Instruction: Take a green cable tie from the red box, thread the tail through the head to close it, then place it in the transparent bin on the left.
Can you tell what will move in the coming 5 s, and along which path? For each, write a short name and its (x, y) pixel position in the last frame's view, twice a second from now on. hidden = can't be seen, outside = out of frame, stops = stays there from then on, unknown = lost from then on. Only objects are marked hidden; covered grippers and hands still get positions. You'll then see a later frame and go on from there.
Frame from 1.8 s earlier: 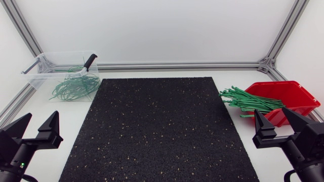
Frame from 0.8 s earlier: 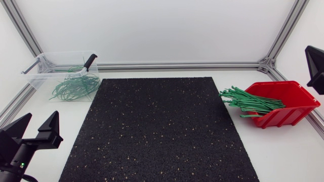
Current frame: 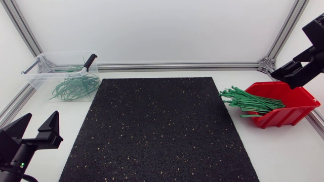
green cable tie: (260, 108) (260, 108) (260, 108) (260, 108) (260, 108) (260, 108) (260, 108) (260, 108) (260, 108) (261, 106) (263, 101)
robot's right gripper: (286, 66) (273, 93) (269, 99) (260, 112) (250, 120) (246, 118) (245, 118) (244, 117) (244, 116) (244, 113) (250, 93)

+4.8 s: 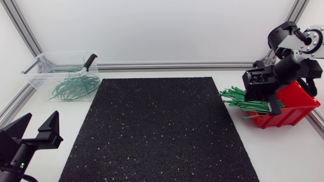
green cable tie: (263, 104) (263, 97) (259, 77) (253, 55) (233, 69) (209, 91) (197, 110) (184, 115) (173, 118) (164, 116) (156, 113)
robot's left gripper: (43, 117) (43, 117) (43, 117) (33, 110) (51, 101) (75, 95) (93, 98) (102, 101) (112, 105) (115, 103) (115, 90)
robot's right gripper: (247, 99) (249, 90) (253, 52) (256, 12) (231, 27) (205, 56) (192, 67) (177, 73) (165, 82) (147, 78) (135, 74)

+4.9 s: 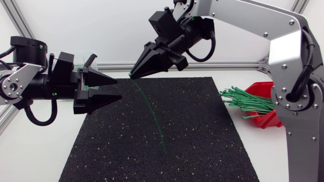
green cable tie: (154, 112) (162, 116) (165, 119) (158, 120) (150, 125) (149, 127) (150, 126) (151, 124) (158, 118) (153, 122) (149, 125)
robot's left gripper: (115, 90) (119, 93) (135, 98) (137, 92) (139, 96) (140, 94) (138, 95) (139, 95) (139, 96) (137, 95) (136, 97)
robot's right gripper: (135, 74) (138, 87) (149, 90) (153, 85) (151, 81) (150, 84) (149, 85) stops

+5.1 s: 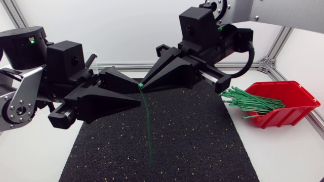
green cable tie: (149, 125) (148, 124) (138, 133) (134, 132) (132, 127) (134, 124) (137, 115) (137, 109) (137, 106) stops
robot's left gripper: (136, 97) (137, 99) (136, 101) (134, 100) (127, 94) (133, 90) (137, 81) (139, 77) (136, 73) (136, 70) (136, 67)
robot's right gripper: (147, 87) (147, 86) (146, 85) (146, 85) (153, 75) (162, 73) (165, 76) (161, 74) (154, 80) (147, 75) (143, 74)

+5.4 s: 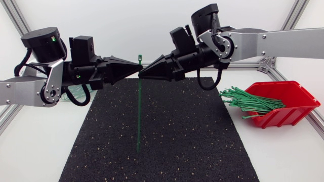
robot's left gripper: (137, 69) (137, 68) (137, 69) (132, 64) (132, 64) (133, 67) (134, 69) (132, 67) (133, 70) (134, 68) (135, 71)

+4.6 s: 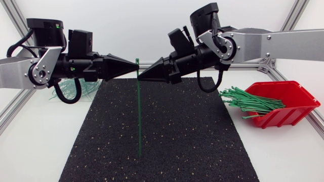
green cable tie: (139, 108) (140, 111) (138, 102) (131, 102) (133, 103) (135, 103) stops
robot's left gripper: (134, 68) (135, 71) (132, 61) (126, 59) (130, 64) (136, 66) stops
robot's right gripper: (141, 77) (142, 79) (149, 85) (164, 88) (171, 96) (163, 100) (147, 115) (141, 119) (137, 126) (137, 128) (136, 130)

